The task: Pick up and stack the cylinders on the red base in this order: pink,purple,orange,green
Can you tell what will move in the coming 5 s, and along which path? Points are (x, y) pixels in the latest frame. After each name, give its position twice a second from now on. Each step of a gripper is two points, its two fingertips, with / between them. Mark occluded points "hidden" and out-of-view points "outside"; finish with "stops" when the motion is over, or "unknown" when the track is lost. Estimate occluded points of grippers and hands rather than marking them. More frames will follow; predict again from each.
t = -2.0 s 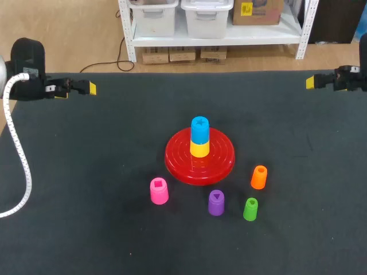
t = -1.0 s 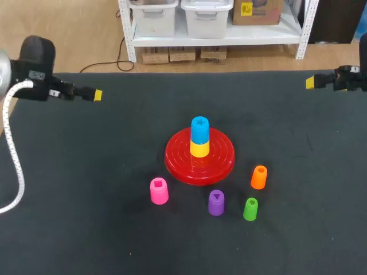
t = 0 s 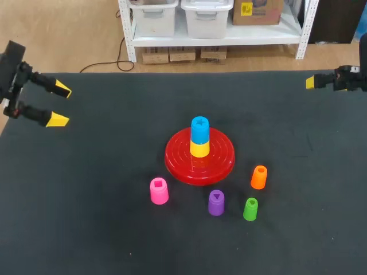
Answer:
robot's left gripper: (69, 95)/(66, 121) (86, 102)/(75, 133) (94, 108)/(83, 140) stops
robot's right gripper: (309, 85)/(334, 87) (309, 85)/(334, 87) (309, 85)/(334, 87) (309, 85)/(334, 87) (309, 85)/(334, 87) (292, 80)/(315, 70) (284, 80)/(307, 59) (270, 80)/(290, 53) (240, 109)/(246, 76) (210, 138)/(205, 106) (186, 155)/(183, 121)

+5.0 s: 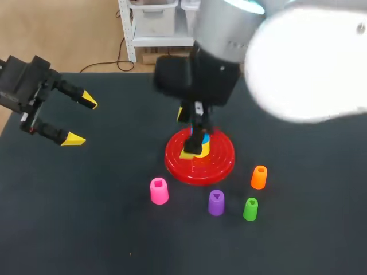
robot's right gripper: (186, 155)/(183, 121) (163, 174)/(164, 137) (151, 165)/(160, 134) (145, 175)/(156, 144) (155, 186)/(167, 155) (154, 198)/(166, 167) (153, 201)/(165, 169) (154, 202)/(166, 172) (155, 206)/(167, 175) (155, 206)/(167, 176) (158, 202)/(168, 177)

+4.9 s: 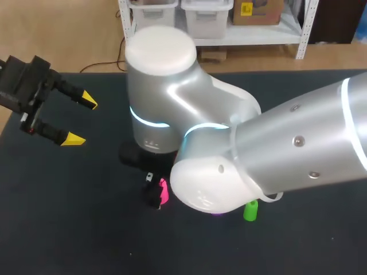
pink cylinder: (159, 191) (159, 191) (157, 186) (163, 156) (177, 124) (189, 109) (192, 108) (195, 110) (198, 113) (200, 115) (200, 116)
robot's right gripper: (157, 205)/(169, 175) (159, 195)/(165, 182) (157, 190)/(162, 177) (164, 158)/(170, 145) (176, 127)/(184, 114) (190, 109)/(198, 97) (191, 110)/(200, 100) (196, 111)/(205, 102) (198, 114)/(207, 105) (199, 117)/(208, 108) (197, 118)/(207, 109)

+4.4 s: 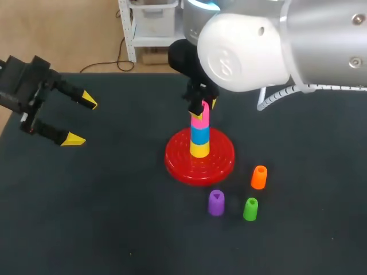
robot's right gripper: (199, 118)/(208, 108) (197, 118)/(207, 109) (200, 121)/(209, 112) (199, 122)/(209, 113) (199, 121)/(208, 112) (196, 121)/(205, 111) (194, 121)/(207, 108) (190, 126)/(213, 104) (190, 115)/(213, 90) (205, 136)/(227, 107) (208, 173)/(226, 140)

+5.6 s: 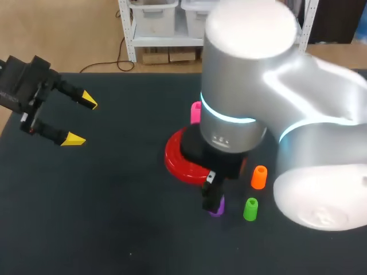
purple cylinder: (216, 203) (216, 203) (216, 203) (216, 203) (216, 203) (216, 203) (216, 203) (216, 201) (216, 199) (216, 177) (220, 138)
robot's right gripper: (213, 207)/(229, 173) (211, 215)/(227, 182) (209, 216)/(224, 184) (206, 211)/(223, 181) (208, 213)/(224, 183) (208, 215)/(225, 185) (208, 215)/(226, 185) (211, 213)/(225, 190) (215, 206)/(222, 195) (214, 182)/(221, 171) (233, 126)/(239, 114)

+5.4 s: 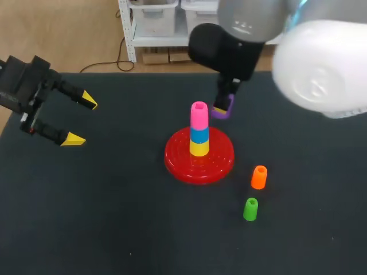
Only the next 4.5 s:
purple cylinder: (223, 106) (215, 103) (206, 100) (202, 100) stops
robot's right gripper: (221, 110)/(226, 98) (208, 103)/(213, 91) (203, 100)/(208, 89) (200, 105)/(205, 95) (200, 106)/(204, 96) (200, 107)/(204, 96) (200, 107)/(205, 97) (201, 110)/(206, 99) (199, 112)/(206, 98) (194, 111)/(210, 84)

